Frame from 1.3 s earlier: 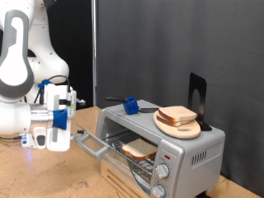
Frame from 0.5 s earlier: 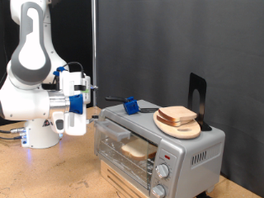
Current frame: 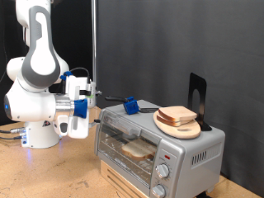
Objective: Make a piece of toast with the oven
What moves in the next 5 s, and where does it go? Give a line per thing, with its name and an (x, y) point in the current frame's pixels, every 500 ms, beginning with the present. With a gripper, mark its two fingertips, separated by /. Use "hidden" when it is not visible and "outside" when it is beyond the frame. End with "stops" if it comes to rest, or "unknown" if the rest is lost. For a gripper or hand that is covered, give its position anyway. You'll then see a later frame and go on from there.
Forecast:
gripper: (99, 118)/(101, 99) (85, 117)/(87, 96) (84, 113)/(84, 92) (82, 140)/(86, 119) (90, 147)/(93, 125) (105, 163)/(110, 141) (109, 169)/(115, 147) (115, 186)/(123, 164) (116, 194)/(124, 172) outside/(128, 180) outside/(126, 192)

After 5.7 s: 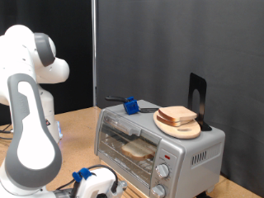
gripper: outside/(123, 191) outside/(130, 195) outside/(136, 196) outside/(139, 196) outside/(148, 193) outside/(153, 191) outside/(158, 187) outside/(163, 183) outside/(164, 185) outside/(163, 187) outside/(161, 193)

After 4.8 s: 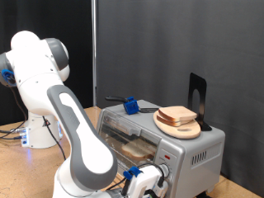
gripper: outside/(163, 188) outside/(160, 196) outside outside outside outside outside outside/(161, 196) outside/(161, 193) stops

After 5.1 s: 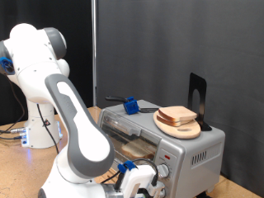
gripper: outside/(160, 192) outside/(163, 188) outside/(163, 187) outside/(161, 186) outside/(157, 180) outside/(158, 182) outside/(159, 182) outside/(162, 184) (158, 196)/(161, 191) (158, 195)/(158, 195) (157, 195)/(157, 195)

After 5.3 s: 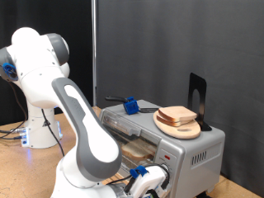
gripper: (157, 195)/(157, 195) (157, 195)/(157, 195) (158, 195)/(158, 195) (158, 194)/(158, 194) (157, 194)/(157, 194) (156, 194)/(156, 194) (155, 192)/(155, 192) (156, 192)/(156, 192) (155, 192)/(155, 192) (154, 192)/(154, 192) (153, 190)/(153, 190)

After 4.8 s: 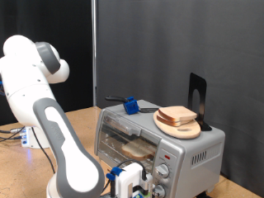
gripper: (153, 191)/(153, 191) (153, 196)/(153, 187) outside/(153, 182) outside/(154, 181) outside/(156, 186) (157, 193)/(157, 193) (156, 192)/(156, 192) (154, 191)/(154, 191) (157, 193)/(157, 193) stops

